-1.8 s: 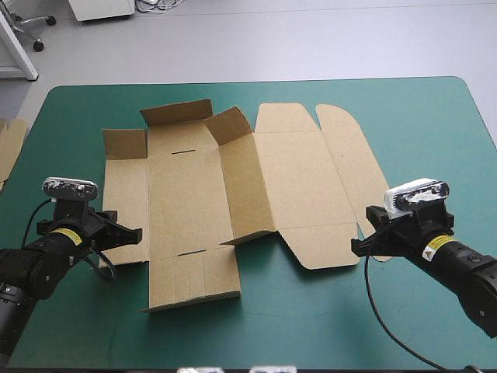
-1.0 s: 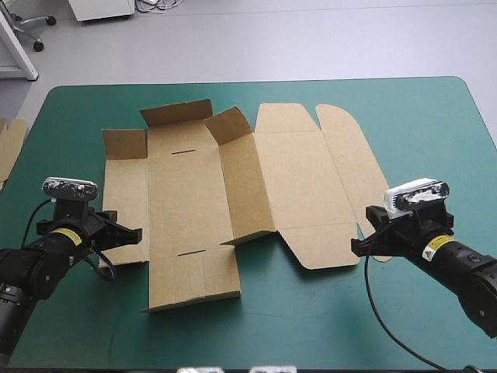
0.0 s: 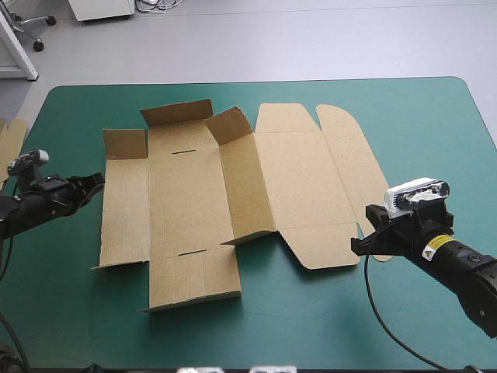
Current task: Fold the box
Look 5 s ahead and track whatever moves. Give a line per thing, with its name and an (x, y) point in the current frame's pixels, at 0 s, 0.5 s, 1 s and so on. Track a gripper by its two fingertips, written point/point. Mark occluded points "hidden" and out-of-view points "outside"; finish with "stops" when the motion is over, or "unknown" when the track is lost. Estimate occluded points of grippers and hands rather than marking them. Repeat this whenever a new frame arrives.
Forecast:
brown cardboard box: (239, 197) (239, 197) (239, 197) (240, 197) (240, 197) (241, 197) (243, 194) (260, 201) (260, 221) (259, 238) (254, 243)
left gripper: (102, 181)/(103, 185) (102, 195)/(103, 199) (103, 208)/(103, 212) (117, 207)/(115, 212) (130, 207)/(128, 213) (144, 206)/(140, 213) (137, 199)/(136, 203) (155, 169)/(152, 172) (172, 162)/(169, 161) (189, 159)/(186, 155) (208, 170)/(206, 166)

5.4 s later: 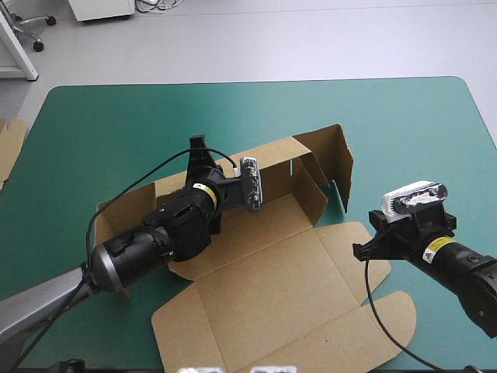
brown cardboard box: (256, 252) (245, 261) stops
left gripper: (217, 182)/(215, 177) (215, 194)/(214, 189) stops
right gripper: (370, 218)/(373, 214) (363, 187)/(366, 183) (351, 139)/(353, 135) (341, 145)/(342, 142) (338, 170)/(339, 166) (335, 196)/(336, 192) (333, 196)/(333, 191) (334, 161)/(334, 157) (333, 156)/(333, 152) (331, 148)/(331, 144) (331, 141)/(331, 137)

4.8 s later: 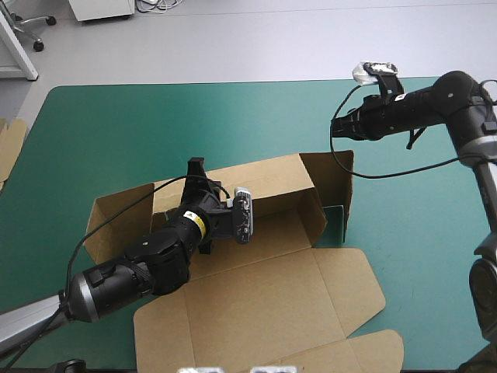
brown cardboard box: (244, 261) (244, 261) (243, 261) (242, 261) (241, 261) (241, 261) (241, 261) (241, 261) (241, 261) (237, 259) (234, 256)
left gripper: (214, 191)/(213, 186) (214, 191)/(213, 186) (214, 191)/(213, 186) (214, 191)/(213, 186) (214, 191)/(213, 186) (214, 191)/(213, 186) (214, 191)/(213, 186) (214, 191)/(213, 186) (214, 191)/(213, 186) (210, 187)/(209, 182) (206, 181)/(205, 176)
right gripper: (332, 134)/(332, 131) (329, 150)/(329, 146) (332, 178)/(332, 174) (323, 207)/(323, 203) (312, 220)/(311, 215) (308, 221)/(307, 216) (300, 225)/(299, 221) (294, 227)/(293, 222) (290, 224)/(288, 220) (282, 220)/(287, 215) (277, 202)/(293, 198)

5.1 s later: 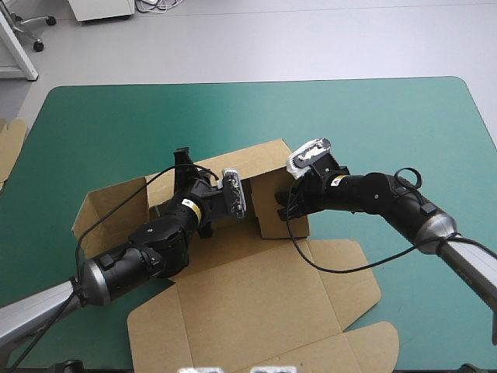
brown cardboard box: (234, 256) (234, 254) (234, 252) (233, 252) (231, 252) (242, 251) (251, 242) (253, 239) (258, 245) (263, 247) (267, 247)
left gripper: (206, 180)/(204, 175) (203, 177)/(201, 172) (199, 174)/(197, 169) (204, 180)/(197, 168) (213, 193)/(200, 168) (166, 160)/(130, 137) (88, 122)/(55, 113) (62, 118)/(46, 114) (66, 120)/(57, 115) (69, 121)/(63, 115) (69, 120)/(65, 114)
right gripper: (276, 198)/(294, 195) (276, 193)/(291, 191) (276, 189)/(288, 186) (276, 186)/(285, 184) (276, 186)/(284, 184) (290, 183)/(297, 180) (310, 167)/(317, 165) (313, 160)/(320, 157) (306, 163)/(313, 160) (300, 164)/(307, 161) (294, 163)/(302, 160)

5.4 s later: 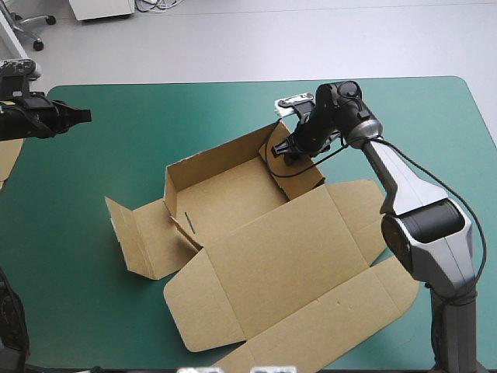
brown cardboard box: (270, 247) (270, 247) (270, 247) (270, 247) (273, 230) (281, 187) (279, 171) (263, 189) (255, 202) (257, 210) (259, 214)
left gripper: (70, 119)/(66, 113) (70, 119)/(66, 114) (71, 120)/(67, 115) (71, 121)/(67, 115) (73, 123)/(69, 117) (76, 126)/(73, 121) (87, 130)/(85, 127) (108, 134)/(107, 136) (127, 134)/(127, 138) (144, 129)/(144, 133) (157, 124)/(157, 128)
right gripper: (289, 162)/(298, 159) (287, 153)/(303, 150) (289, 155)/(305, 152) (295, 171)/(306, 168) (311, 167)/(319, 165) (343, 133)/(350, 132) (353, 118)/(359, 117) (333, 125)/(339, 124) (320, 134)/(326, 133) (315, 145)/(321, 143) (312, 151)/(318, 149)

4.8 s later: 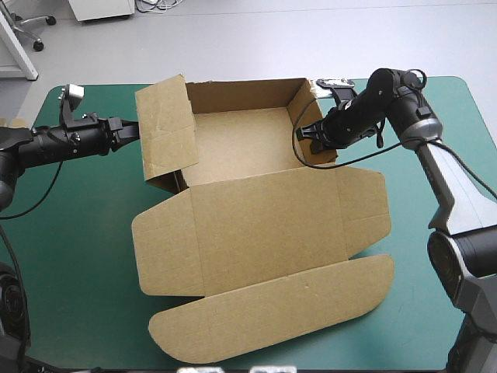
brown cardboard box: (258, 214) (260, 214) (260, 216) (255, 221) (243, 218) (234, 216) (234, 210) (232, 199) (239, 203) (245, 216) (250, 230)
left gripper: (152, 126)/(152, 130) (162, 122)/(162, 126) (170, 119)/(170, 124) (180, 136)/(180, 140) (180, 152)/(171, 156) (171, 155)/(153, 159) (160, 147)/(150, 149) (157, 136)/(149, 137) (164, 138)/(157, 139) (175, 149)/(168, 150) (186, 160)/(180, 161)
right gripper: (312, 150)/(318, 148) (312, 152)/(318, 150) (311, 154)/(318, 152) (306, 158)/(312, 156) (296, 156)/(302, 155) (289, 154)/(295, 153) (291, 152)/(297, 150) (293, 145)/(300, 144) (298, 145)/(305, 144) (304, 159)/(310, 158) (309, 175)/(315, 174)

